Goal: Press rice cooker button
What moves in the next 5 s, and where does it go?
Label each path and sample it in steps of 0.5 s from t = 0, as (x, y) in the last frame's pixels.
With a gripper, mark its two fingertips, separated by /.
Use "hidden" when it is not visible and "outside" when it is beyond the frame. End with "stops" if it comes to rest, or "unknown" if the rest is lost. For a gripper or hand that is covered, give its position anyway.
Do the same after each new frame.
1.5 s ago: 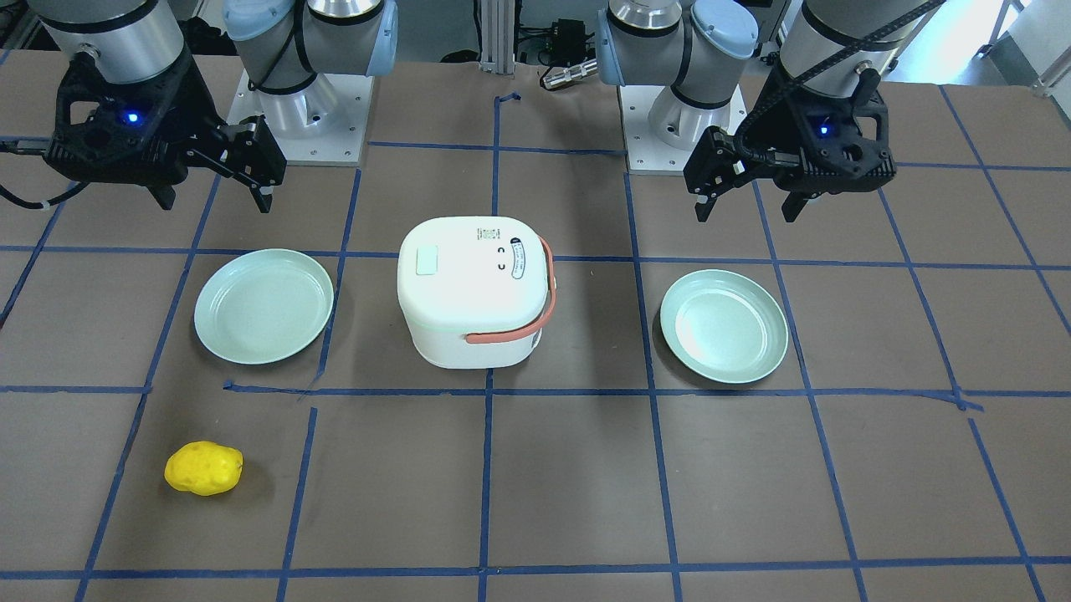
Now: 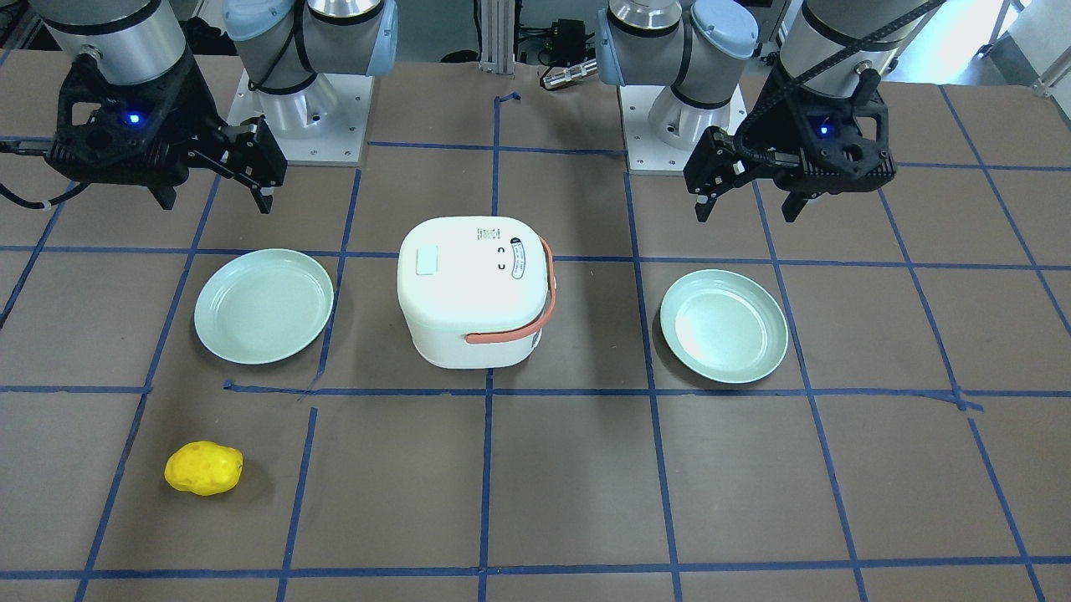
robot's right gripper: (264, 210)/(175, 204) (269, 211)/(181, 206) (287, 211)/(258, 211) (344, 208)/(344, 208) (392, 236)/(392, 236) (405, 248)/(405, 248) (410, 249)/(410, 249) (417, 252)/(417, 252) stops

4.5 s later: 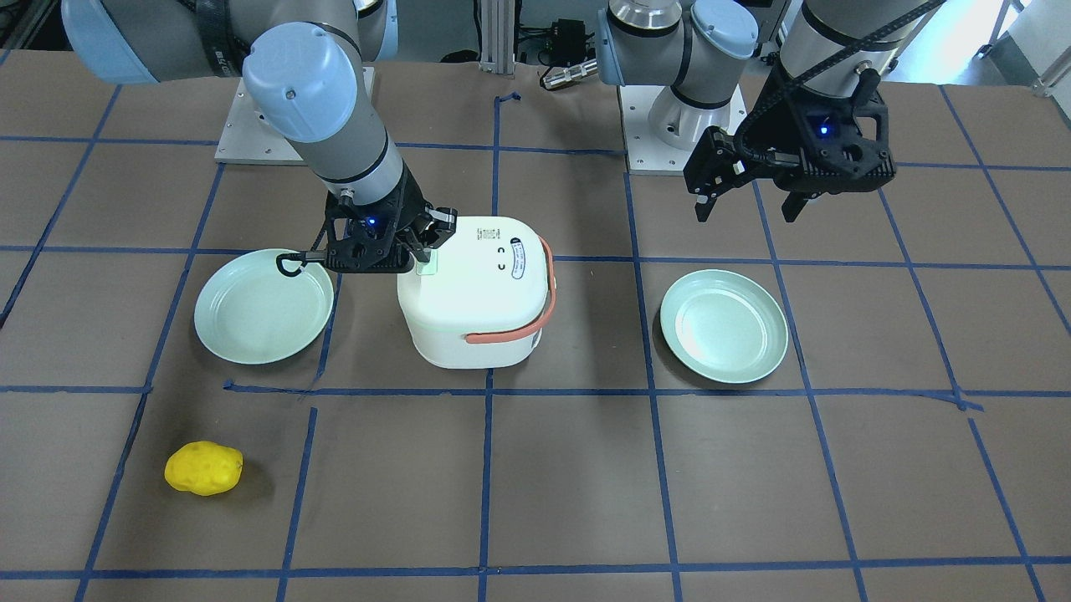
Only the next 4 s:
robot's right gripper: (422, 257)/(422, 257) (423, 257)/(423, 257) (423, 258)/(423, 258) (423, 257)/(423, 257) (423, 258)/(423, 258) (420, 257)/(420, 257) (404, 235)/(393, 234) (365, 209)/(301, 198) (280, 219)/(191, 204)

